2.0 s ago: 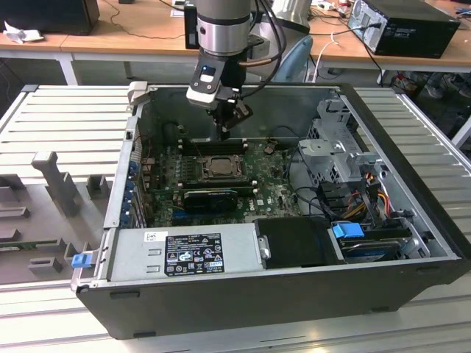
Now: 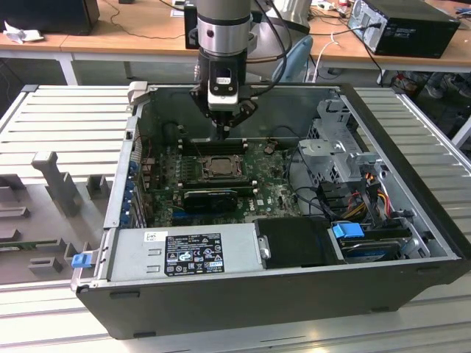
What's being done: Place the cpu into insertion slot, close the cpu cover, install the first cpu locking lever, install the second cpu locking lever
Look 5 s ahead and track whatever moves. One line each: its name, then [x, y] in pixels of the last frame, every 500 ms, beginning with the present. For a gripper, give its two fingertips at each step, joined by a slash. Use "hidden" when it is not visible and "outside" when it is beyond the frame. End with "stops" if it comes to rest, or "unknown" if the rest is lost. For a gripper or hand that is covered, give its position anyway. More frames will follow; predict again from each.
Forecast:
gripper: [223, 140]/[222, 140] [222, 140]/[222, 140] [222, 140]/[222, 140] [222, 140]/[222, 140] [222, 140]/[221, 140] [221, 140]/[221, 140] [221, 139]/[221, 139] [213, 140]/[212, 140] [200, 140]/[200, 140] [189, 143]/[188, 143] [182, 145]/[182, 145]

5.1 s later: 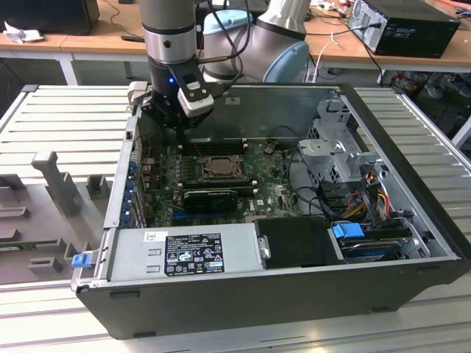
first metal cpu locking lever: [197, 149] [197, 149] [198, 148] [202, 146] [205, 147] [209, 148] [213, 148] [216, 149] stops
gripper: [182, 145]/[181, 145] [181, 142]/[181, 142] [186, 140]/[186, 140] [197, 139]/[197, 139] [208, 140]/[208, 140] [218, 139]/[217, 139] [217, 137]/[217, 137] [218, 139]/[218, 139] [220, 143]/[220, 143] [222, 145]/[222, 145] [224, 148]/[224, 148]

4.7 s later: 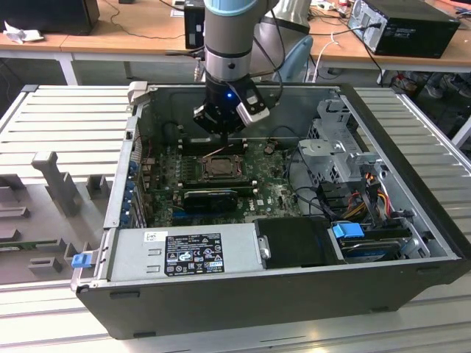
gripper: [223, 147]/[223, 147] [225, 148]/[225, 148] [226, 149]/[226, 150] [227, 151]/[227, 151] stops

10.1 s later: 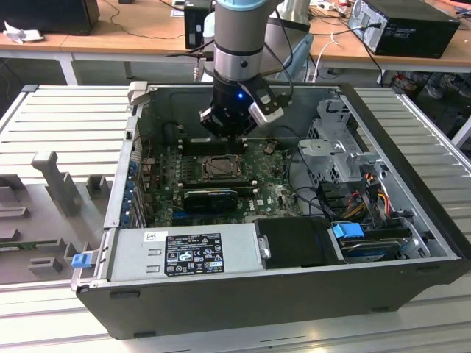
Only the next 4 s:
gripper: [230, 149]/[229, 149] [231, 156]/[231, 156] [232, 163]/[232, 163] [230, 169]/[230, 169] [223, 172]/[222, 172] [215, 175]/[215, 175] [214, 177]/[214, 177] [212, 180]/[212, 180] [206, 180]/[206, 180]

